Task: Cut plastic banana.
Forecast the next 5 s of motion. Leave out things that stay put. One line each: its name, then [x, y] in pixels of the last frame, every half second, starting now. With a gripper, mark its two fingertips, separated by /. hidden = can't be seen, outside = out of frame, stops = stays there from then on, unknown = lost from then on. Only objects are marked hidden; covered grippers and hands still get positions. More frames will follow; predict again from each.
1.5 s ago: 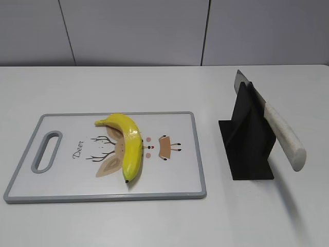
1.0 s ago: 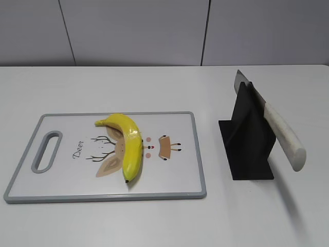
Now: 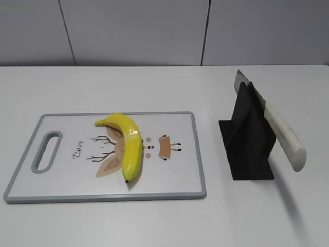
white-handled knife: [271, 119] [271, 119] [271, 119] [271, 119] [271, 119] [271, 118] [277, 103] [275, 57] [248, 21] [195, 44] [173, 72]
robot's left gripper: outside outside outside outside outside outside outside outside outside outside [49, 48]/[54, 83]
robot's right gripper: outside outside outside [291, 123]/[327, 121] [270, 152]/[301, 149] [272, 156]/[282, 156] [278, 138]/[289, 138] [293, 65]/[304, 65] [284, 30]/[291, 25] [233, 56]/[235, 49] [213, 97]/[212, 90]

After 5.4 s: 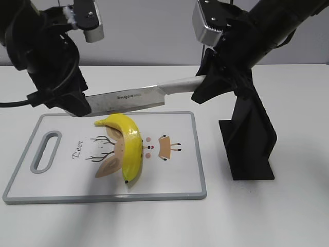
white-handled knife: [157, 95] [155, 93] [155, 108] [156, 128] [155, 106] [158, 81] [176, 79] [212, 54] [257, 51] [276, 76] [275, 96]
robot's left gripper: [85, 85]/[85, 114] [93, 95]/[94, 102] [98, 113]/[98, 114] [108, 138]/[108, 138] [98, 107]/[98, 108] [89, 80]/[89, 82] [81, 57]/[92, 89] [16, 44]/[47, 54] outside/[3, 105] outside outside
robot's right gripper: [197, 99]/[196, 93] [193, 96]/[192, 89] [193, 120]/[191, 114] [197, 144]/[196, 138] [199, 115]/[197, 109] [202, 88]/[201, 81] [208, 93]/[208, 86] [225, 68]/[232, 65] [266, 65]/[276, 65] [282, 99]/[292, 99] [283, 118]/[293, 119]

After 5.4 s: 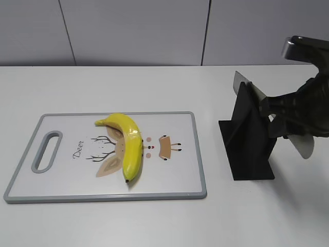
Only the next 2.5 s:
white-handled knife: [273, 114] [269, 119] [267, 122] stops
robot's right gripper: [277, 132]/[287, 133] [270, 146]/[280, 148] [270, 133]/[310, 134] outside outside outside

